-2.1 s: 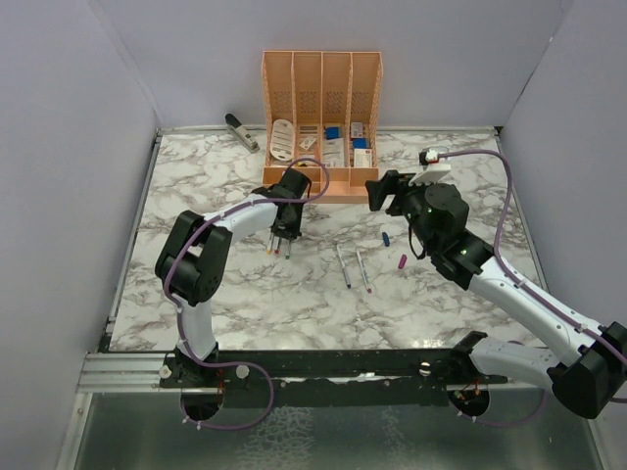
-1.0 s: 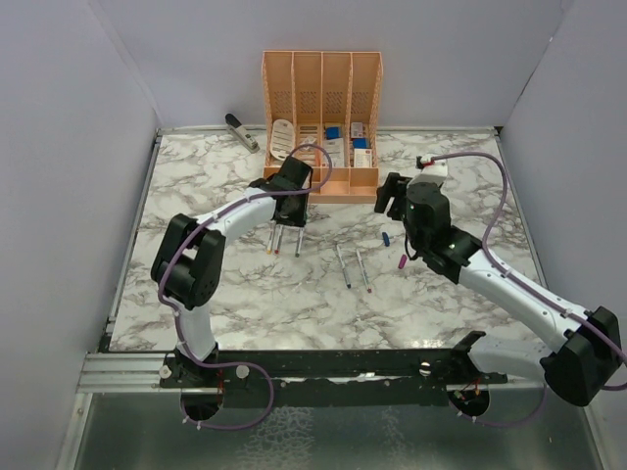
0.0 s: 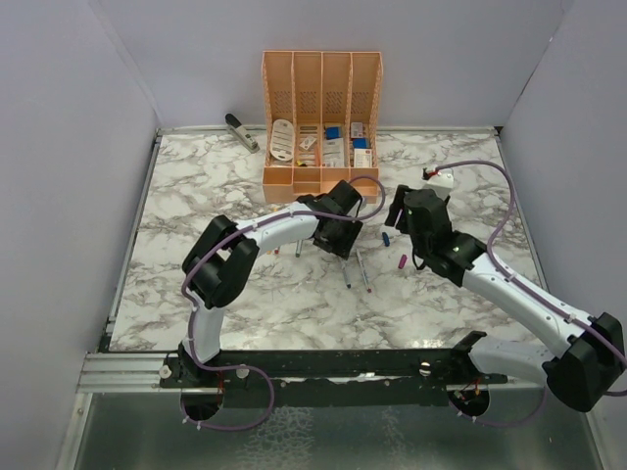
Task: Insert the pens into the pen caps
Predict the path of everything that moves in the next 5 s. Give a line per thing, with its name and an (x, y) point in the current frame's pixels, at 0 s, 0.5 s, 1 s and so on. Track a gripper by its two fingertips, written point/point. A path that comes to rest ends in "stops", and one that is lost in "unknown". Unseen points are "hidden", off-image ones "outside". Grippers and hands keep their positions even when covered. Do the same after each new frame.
white pen with blue end: (344, 266) (344, 266) (339, 267) (332, 261) (329, 259) stops
robot's left gripper: (332, 252)/(347, 258) (332, 257)/(347, 264) (333, 259)/(342, 263) (334, 252)/(339, 255) (325, 253)/(335, 259) (323, 255)/(330, 260) (323, 256)/(330, 260) (326, 260)/(331, 262) stops

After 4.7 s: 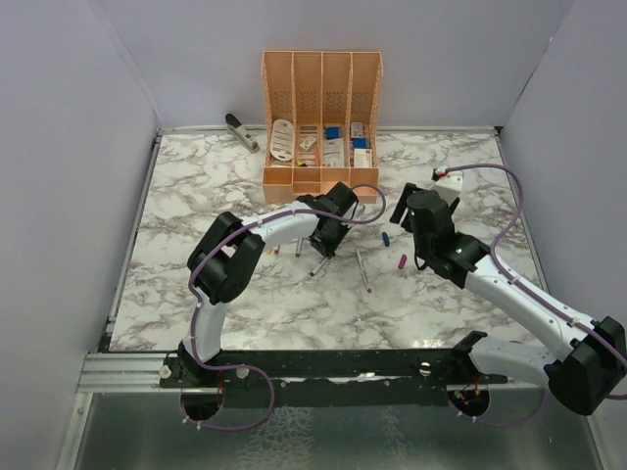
white pen with blue end: (325, 258) (325, 258) (322, 261) (314, 249) (315, 235) (314, 224) (322, 218) (339, 214) (360, 219) stops
blue pen cap: (386, 239) (386, 239) (386, 239) hidden hidden hidden hidden (381, 168) (377, 168) (375, 172) (374, 175)
robot's left gripper: (326, 262)/(328, 264) (326, 262)/(328, 263) (324, 259)/(326, 260) (317, 246)/(319, 247) (319, 231)/(321, 232) (319, 216)/(321, 217) (323, 215)/(325, 216) (338, 209)/(340, 210) (362, 216)/(363, 217) stops
robot's right gripper: (401, 202)/(427, 210) (414, 206)/(436, 215) (397, 233)/(415, 235) (387, 239)/(404, 239) (380, 237)/(395, 236) (385, 236)/(386, 236) (382, 224)/(384, 224) (381, 166)/(383, 166) (376, 167)/(378, 167) (373, 174)/(374, 173) (373, 176)/(374, 176)

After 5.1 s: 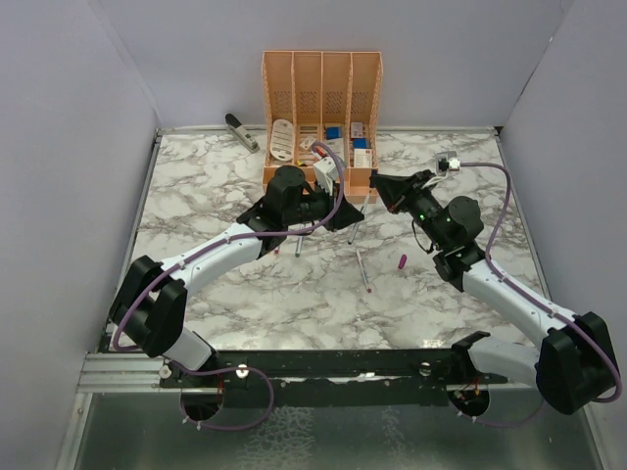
white pen with blue end: (361, 218) (361, 216) (361, 213) (362, 208) (363, 202) (360, 196) (356, 192) (346, 197) (329, 216) (313, 231) (300, 230)
blue pen cap: (373, 176) (372, 178) (371, 180) (370, 179) (368, 176) (362, 170) (356, 166) (347, 172) (338, 183) hidden hidden
robot's left gripper: (362, 214)/(364, 215) (362, 214)/(364, 215) (363, 210)/(364, 211) (365, 206)/(366, 208) (365, 196)/(367, 197) (360, 186)/(361, 187) (357, 183)/(358, 184) (344, 186)/(345, 187) (329, 211)/(331, 212) (314, 226)/(316, 226) (300, 229)/(302, 229)
robot's right gripper: (373, 176)/(374, 175) (373, 178)/(374, 177) (372, 179)/(373, 178) (370, 179)/(371, 179) (369, 177)/(370, 177) (361, 171)/(362, 170) (357, 169)/(358, 168) (336, 175)/(360, 168) (361, 154)/(390, 150) (385, 167)/(416, 170) (387, 183)/(417, 186)

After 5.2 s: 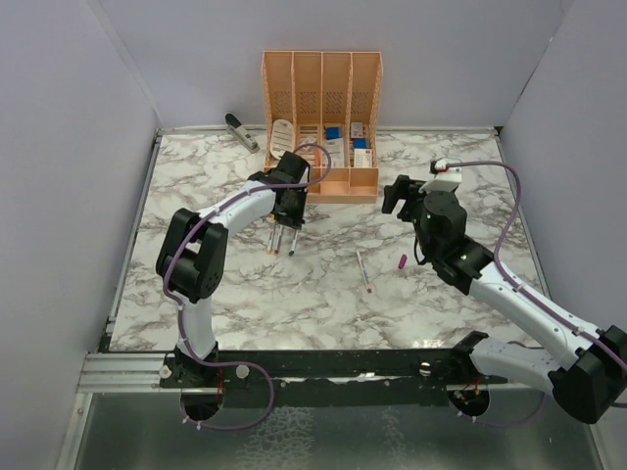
robot's right gripper: (388, 186)/(418, 189) (386, 190)/(417, 194) (387, 192)/(417, 196) (384, 195)/(414, 198) (384, 195)/(414, 199) (383, 228)/(405, 227) (365, 254)/(384, 250) (355, 252)/(368, 248) (356, 258)/(364, 255) (357, 260)/(360, 259) (356, 252)/(357, 252)

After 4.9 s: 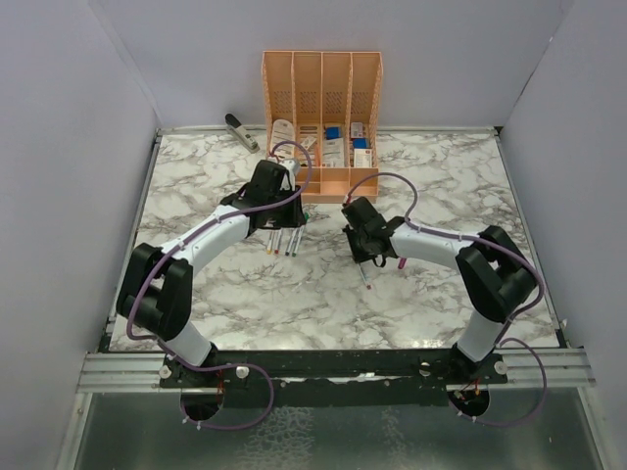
white pen with magenta end: (362, 268) (359, 241) (361, 218) (362, 196) (364, 200) (365, 205) (360, 204) (354, 203) (351, 204) (340, 220) (329, 237)
robot's left gripper: (299, 221)/(306, 221) (314, 214)/(319, 216) (355, 213)/(357, 217) (361, 216)/(364, 221) (359, 212)/(363, 218) (353, 204)/(358, 212) (353, 205)/(359, 213) (355, 207)/(358, 212) (354, 211)/(355, 212) (337, 223)/(339, 225) (328, 249)/(330, 250)
robot's right gripper: (356, 257)/(357, 256) (359, 205)/(361, 205) (368, 183)/(369, 183) (363, 185)/(364, 185) (366, 187)/(367, 186) (369, 191)/(370, 190) (360, 188)/(361, 188) (355, 189)/(356, 189) (351, 191)/(356, 190) (375, 194)/(386, 194) (388, 258)/(404, 261)

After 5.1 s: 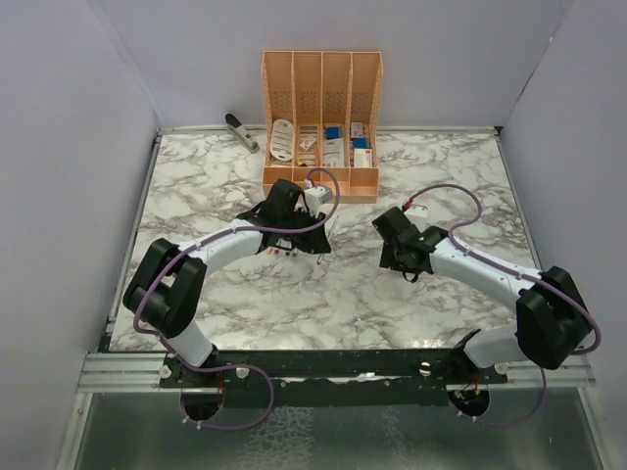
white pen with magenta end: (327, 241) (331, 239) (333, 240) (333, 240) (332, 239) (328, 230) (329, 220) (340, 215) (343, 216) stops
magenta pen cap: hidden hidden hidden hidden (396, 259) (385, 231) (370, 194) (361, 178) (356, 176) stops
robot's left gripper: (329, 249)/(331, 250) (333, 248)/(335, 249) (333, 249)/(335, 250) (333, 249)/(335, 250) (333, 249)/(335, 250) (330, 236)/(332, 238) (329, 226)/(331, 227) (344, 225)/(346, 226) (346, 224)/(348, 225) stops
robot's right gripper: (388, 262)/(405, 265) (391, 265)/(407, 269) (393, 260)/(409, 264) (394, 256)/(403, 259) (398, 258)/(399, 258) (389, 240)/(391, 240) (371, 189)/(372, 189) (361, 176)/(362, 176) (356, 174)/(357, 173) stops

